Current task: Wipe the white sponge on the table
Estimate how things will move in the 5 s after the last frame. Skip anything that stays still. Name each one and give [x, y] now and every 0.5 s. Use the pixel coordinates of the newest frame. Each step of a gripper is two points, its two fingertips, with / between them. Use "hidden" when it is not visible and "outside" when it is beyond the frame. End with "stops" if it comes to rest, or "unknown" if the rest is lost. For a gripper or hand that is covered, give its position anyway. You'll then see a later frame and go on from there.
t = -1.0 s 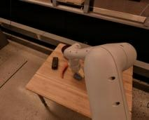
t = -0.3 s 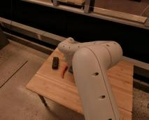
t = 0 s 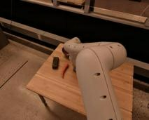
blue-grey sponge: [77, 70] [89, 67] [91, 71] [85, 77] [75, 76] [79, 74] [83, 72] [87, 72] [81, 75] [75, 75] hidden
robot gripper: [74, 69]/[80, 69] [86, 67]/[92, 67] [88, 71]/[95, 72] [81, 76]/[89, 78] [71, 75]/[78, 76] [76, 73]/[83, 74] [80, 71]/[87, 72] [84, 71]/[90, 72] [77, 74]/[84, 75] [72, 74]/[79, 75] [77, 69]/[83, 70]

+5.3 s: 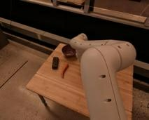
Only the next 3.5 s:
blue-grey sponge: hidden hidden hidden [74, 71] [74, 72] [73, 72] [72, 71] [71, 71]
robot gripper: [81, 65]/[87, 66] [77, 67]/[84, 68] [74, 69]/[81, 70] [71, 71]/[79, 72] [70, 71]/[79, 72] [69, 72]/[79, 73] [69, 72]/[78, 72] [68, 72]/[76, 72]

